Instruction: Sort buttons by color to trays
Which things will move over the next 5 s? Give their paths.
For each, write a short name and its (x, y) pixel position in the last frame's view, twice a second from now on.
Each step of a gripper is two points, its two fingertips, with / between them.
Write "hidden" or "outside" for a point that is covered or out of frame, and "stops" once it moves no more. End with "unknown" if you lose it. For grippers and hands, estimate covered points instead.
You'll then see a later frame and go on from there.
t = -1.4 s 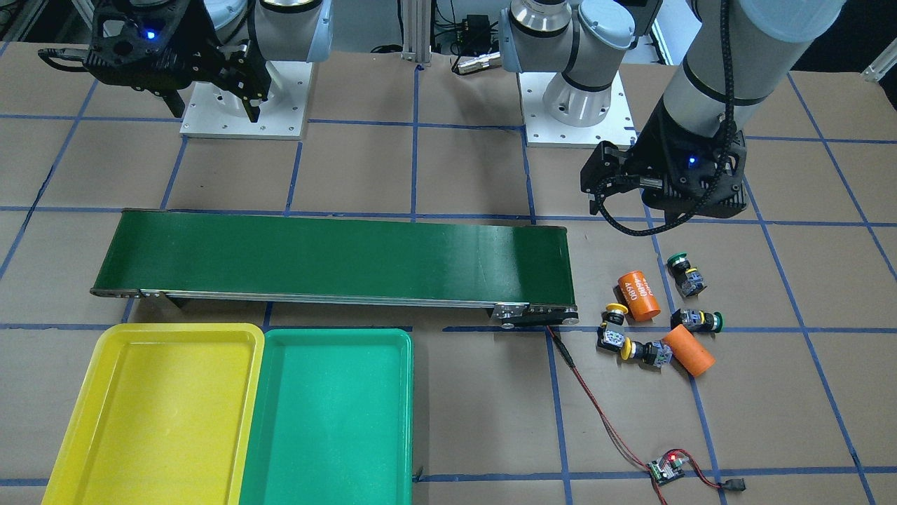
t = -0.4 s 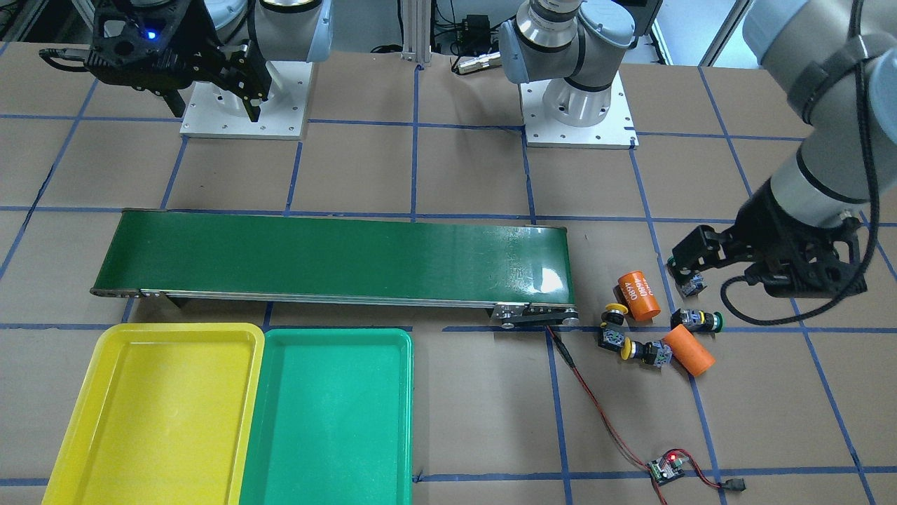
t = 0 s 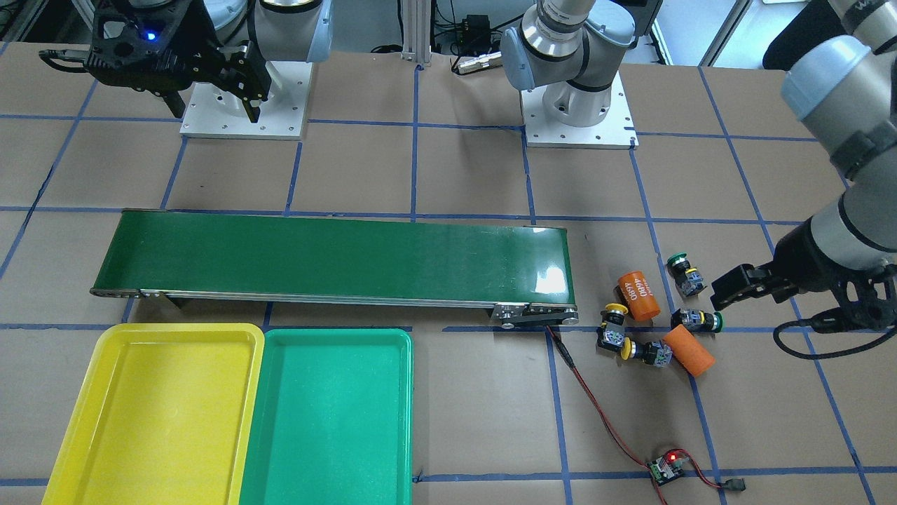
plain orange cylinder: (688, 351) (688, 350) (687, 349) (687, 348) (673, 338) (624, 299) (583, 274) (551, 262) (518, 249) (507, 252) (497, 256)
robot's left gripper: (771, 306)/(721, 318) (743, 332)/(706, 355) (720, 350)/(687, 371) (703, 355)/(675, 373) (704, 347)/(685, 359) (668, 301)/(654, 322) (575, 262)/(570, 289) (536, 242)/(534, 269) (529, 239)/(526, 265) (536, 243)/(528, 282) (574, 229)/(551, 269)

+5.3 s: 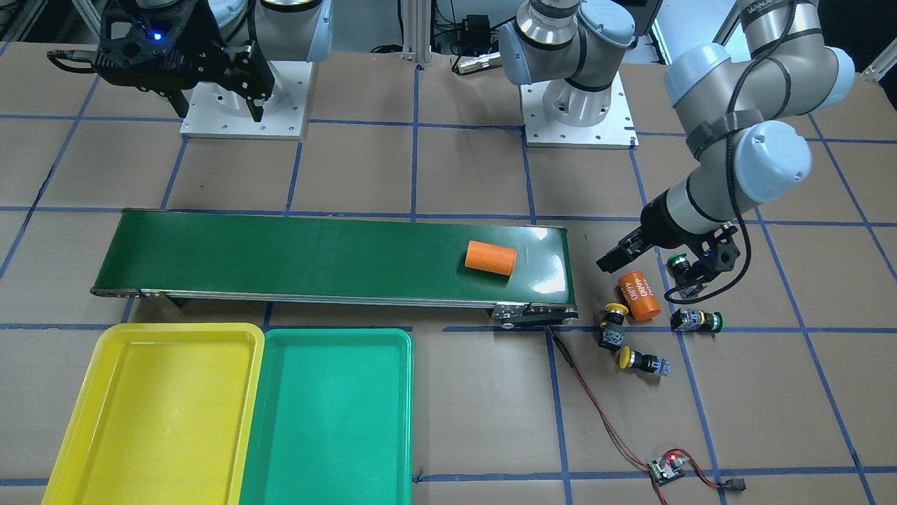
plain orange cylinder: (491, 258) (478, 257) (465, 257) (453, 257) (442, 257) (431, 256) (420, 256) (409, 255) (398, 255) (384, 255) (367, 254)
orange cylinder marked 4680: (639, 295) (639, 295) (639, 295) (640, 296) (638, 294) (630, 279) (621, 265) (597, 253) (546, 248) (519, 249) (506, 255)
robot's left gripper: (632, 240)/(599, 267) (673, 271)/(631, 281) (679, 287)/(634, 292) (663, 288)/(621, 294) (650, 281)/(622, 288) (659, 280)/(637, 288) (631, 244)/(617, 263) (548, 229)/(544, 254) (511, 230)/(513, 257) (519, 244)/(519, 274) (583, 259)/(572, 305)

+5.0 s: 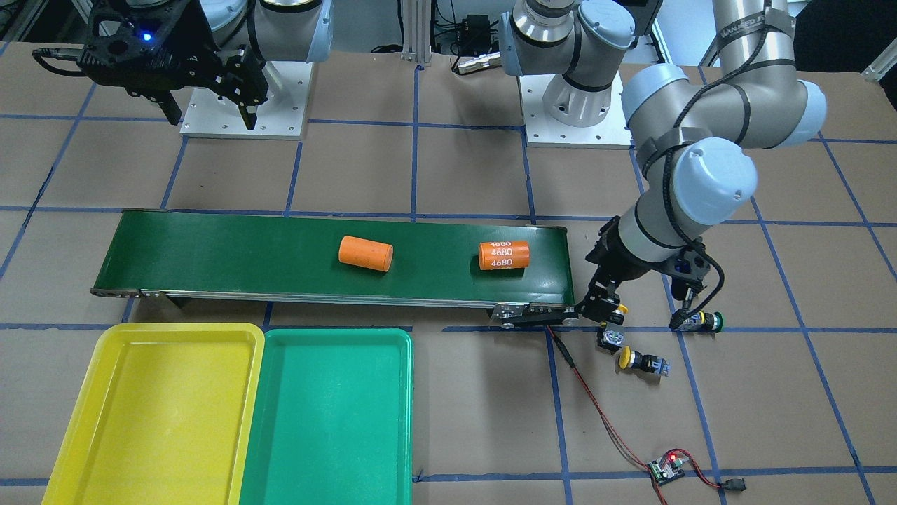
plain orange cylinder: (366, 254) (353, 253) (340, 253) (328, 252) (316, 251) (304, 251) (292, 250) (279, 250) (268, 249) (256, 249) (244, 248)
orange cylinder marked 4680: (505, 255) (492, 255) (480, 255) (467, 255) (455, 254) (444, 254) (432, 253) (420, 252) (408, 252) (396, 252) (385, 252)
yellow-capped push button: (643, 361) (643, 361) (643, 361) (644, 359) (657, 356) (683, 356) hidden hidden hidden hidden hidden
robot's left gripper: (590, 264)/(579, 311) (669, 325)/(654, 373) (678, 346)/(662, 391) (661, 347)/(646, 385) (662, 358)/(654, 373) (682, 356)/(668, 366) (596, 308)/(577, 310) (537, 286)/(519, 283) (527, 276)/(508, 274) (524, 271)/(505, 269) (541, 278)/(497, 273)

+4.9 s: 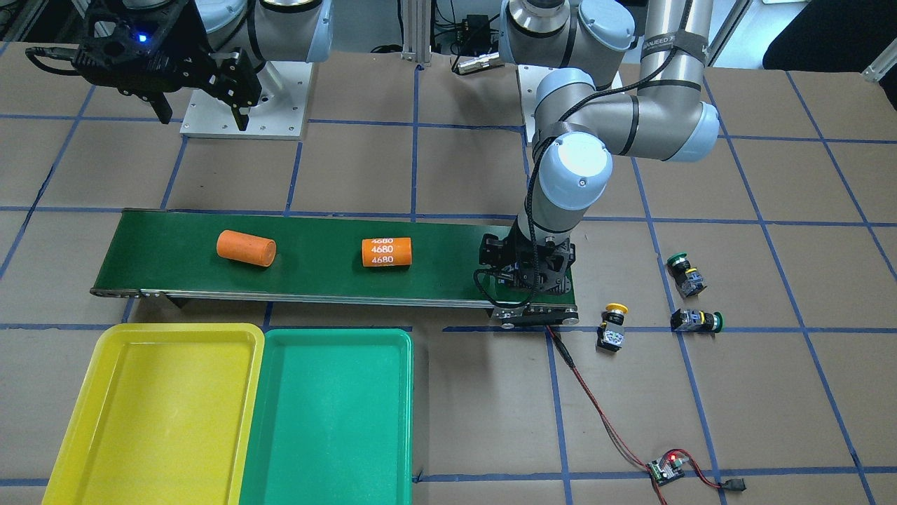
plain orange cylinder: (247, 248) (235, 248) (222, 247) (210, 247) (199, 246) (187, 245) (175, 245) (162, 244) (150, 243) (137, 242) (125, 242)
orange cylinder marked 4680: (387, 252) (375, 252) (363, 252) (352, 251) (341, 251) (329, 251) (317, 250) (304, 249) (291, 249) (279, 248) (268, 247)
yellow-capped push button: hidden hidden hidden (475, 262) (464, 262) (452, 262) (440, 262) (428, 262) (416, 261) (404, 261) (392, 260)
yellow-capped push button: (612, 327) (612, 327) (612, 327) (612, 327) (612, 327) (615, 323) (611, 311) (575, 292) (538, 273) (510, 261) (497, 261)
robot's left gripper: (535, 275)/(496, 271) (576, 272)/(522, 269) (654, 310)/(602, 305) (647, 336)/(599, 324) (636, 343)/(594, 332) (627, 344)/(605, 338) (622, 321)/(600, 317) (560, 278)/(538, 276) (531, 273)/(507, 270) (581, 272)/(530, 268) (697, 297)/(645, 281)
robot's right gripper: (242, 128)/(172, 122) (243, 128)/(173, 122) (242, 129)/(173, 123) (244, 130)/(175, 124) (245, 130)/(176, 124) (245, 130)/(177, 124) (245, 131)/(177, 125) (245, 132)/(176, 126) (245, 133)/(176, 127) (242, 141)/(174, 134) (244, 175)/(178, 168)

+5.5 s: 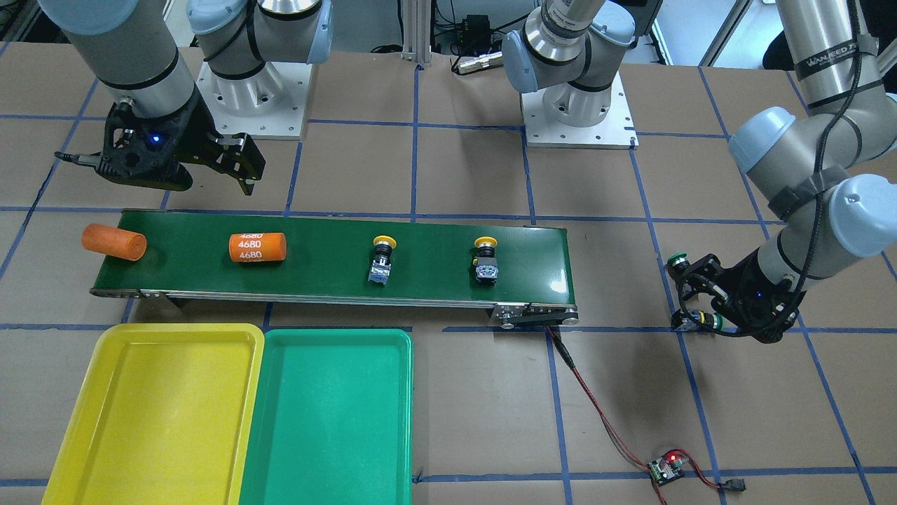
plain orange cylinder: (114, 241) (100, 239) (87, 236) (76, 234) (76, 234) (76, 234) (76, 234) (76, 234) (76, 234) hidden hidden
orange cylinder marked 4680: (258, 247) (247, 246) (236, 246) (224, 245) (211, 245) (197, 244) (185, 244) (173, 243) (162, 243) (149, 241) (138, 240)
yellow-capped push button: (381, 260) (371, 259) (360, 259) (349, 258) (335, 259) (322, 259) (300, 261) (271, 263) (242, 265) (173, 319) (152, 361)
yellow-capped push button: (485, 261) (474, 260) (464, 260) (453, 259) (440, 259) (428, 258) (416, 258) (405, 257) (395, 257) (379, 256) (368, 256)
green-capped push button: (697, 321) (697, 321) (697, 321) (693, 319) (658, 303) (623, 287) (588, 276) (550, 268) (513, 261) (495, 260) (484, 259)
robot's left gripper: (734, 333)/(689, 300) (710, 335)/(672, 299) (707, 333)/(669, 299) (700, 330)/(678, 311) (700, 334)/(684, 322) (634, 301)/(616, 297) (560, 273)/(544, 277) (533, 266)/(514, 269) (582, 268)/(529, 267) (677, 275)/(625, 278) (703, 277)/(658, 287)
robot's right gripper: (250, 191)/(186, 184) (264, 198)/(205, 190) (281, 205)/(227, 196) (308, 231)/(256, 218) (334, 250)/(283, 239) (338, 261)/(288, 249) (330, 268)/(293, 259) (303, 268)/(285, 263) (229, 282)/(208, 278) (168, 355)/(146, 353) (162, 377)/(133, 375)

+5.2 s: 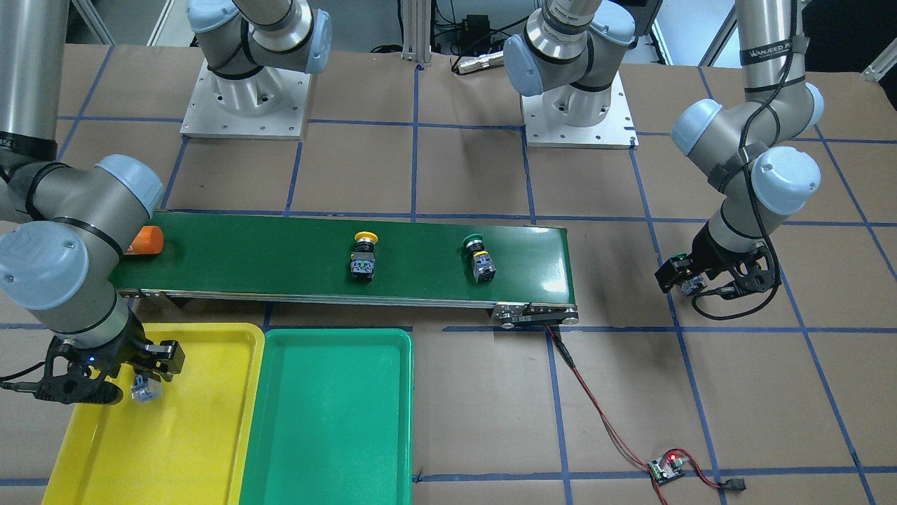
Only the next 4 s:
orange cylinder marked 4680: (133, 240) (119, 240) (102, 247) (74, 272) (47, 298) (38, 303) stops
yellow-capped push button: (363, 255) (352, 255) (341, 255) (331, 255) (321, 254) (305, 258) (285, 265) (254, 290) (206, 347)
green-capped push button: (479, 258) (467, 257) (456, 257) (445, 256) (435, 255) (424, 255) (413, 255) (402, 255) (390, 254)
green-capped push button: (685, 275) (682, 277) (671, 277) (637, 275) (603, 273) (572, 271) (543, 268) (520, 266) (508, 263)
robot's left gripper: (705, 277)/(663, 288) (701, 276)/(663, 288) (687, 282)/(673, 287) (653, 294)/(637, 297) (616, 284)/(598, 284) (563, 272)/(545, 272) (542, 267)/(521, 267) (549, 259)/(501, 260) (579, 232)/(524, 232)
robot's right gripper: (168, 376)/(126, 374) (194, 344)/(131, 341) (281, 282)/(221, 274) (330, 266)/(277, 259) (337, 268)/(285, 260) (330, 272)/(292, 265) (311, 276)/(289, 271) (248, 311)/(223, 305) (205, 376)/(179, 371)

